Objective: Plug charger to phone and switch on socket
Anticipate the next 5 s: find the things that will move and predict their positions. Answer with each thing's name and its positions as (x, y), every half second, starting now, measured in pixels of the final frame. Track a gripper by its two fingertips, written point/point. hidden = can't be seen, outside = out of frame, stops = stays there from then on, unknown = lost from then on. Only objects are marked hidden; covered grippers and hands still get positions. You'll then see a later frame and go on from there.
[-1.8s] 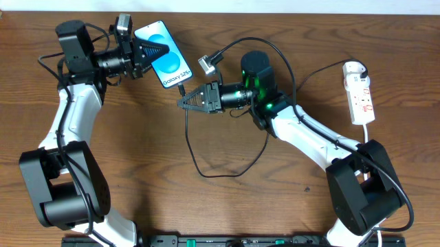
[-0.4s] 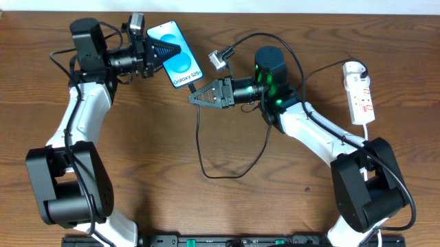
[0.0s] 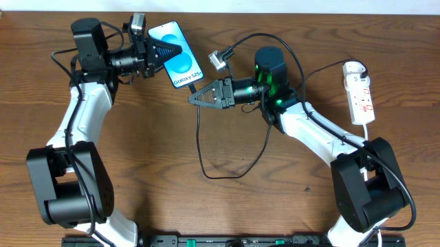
blue-screen Galaxy smartphone: (175, 54) (176, 57) (177, 62) (185, 74) (195, 89) (189, 105) (187, 110) stops
black charging cable: (266, 143) (266, 143) (266, 143) (268, 144) (274, 147) (279, 148) stops
robot's left gripper: (183, 51)/(183, 50) (182, 54)/(182, 53) (183, 56)/(183, 56) (190, 70)/(190, 70) (196, 95)/(197, 95) (188, 105)/(188, 105) (187, 111)/(192, 108) (174, 107)/(187, 102) (146, 111)/(163, 107) (115, 79)/(146, 72) (110, 84)/(147, 75)
robot's right gripper: (191, 98)/(191, 98) (193, 97)/(194, 97) (208, 85)/(211, 88) (221, 94)/(231, 100) (238, 106)/(256, 111) (250, 103)/(272, 106) (251, 106)/(274, 109) (255, 108)/(280, 111) (276, 106)/(280, 106) (353, 90)/(353, 90) (387, 92)/(387, 92)

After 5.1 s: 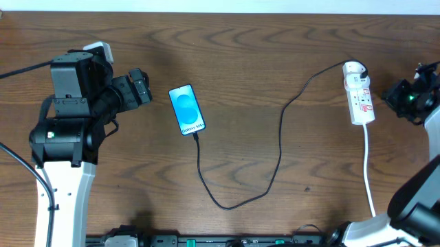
robot's right gripper: (385, 93)/(385, 93) (381, 88)/(381, 88) (376, 88)/(376, 88) (369, 88)/(369, 88) (368, 88)/(368, 88) (367, 89)/(367, 89) stops

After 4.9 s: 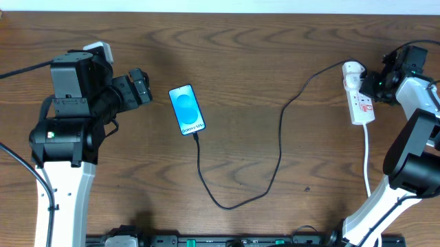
robot's left gripper: (110, 84)/(147, 75) (110, 84)/(147, 75) (110, 84)/(147, 75) (110, 84)/(147, 75) (110, 84)/(147, 75) (110, 84)/(147, 75) (110, 84)/(147, 75) (110, 84)/(147, 75) (110, 84)/(147, 75) (89, 93)/(130, 85) (99, 128)/(138, 124)
robot's right gripper: (364, 90)/(364, 90) (364, 90)/(364, 90) (357, 84)/(357, 84) (365, 84)/(374, 88) (363, 115)/(407, 120) (341, 128)/(392, 115) (310, 143)/(350, 132) (304, 147)/(342, 137) stops

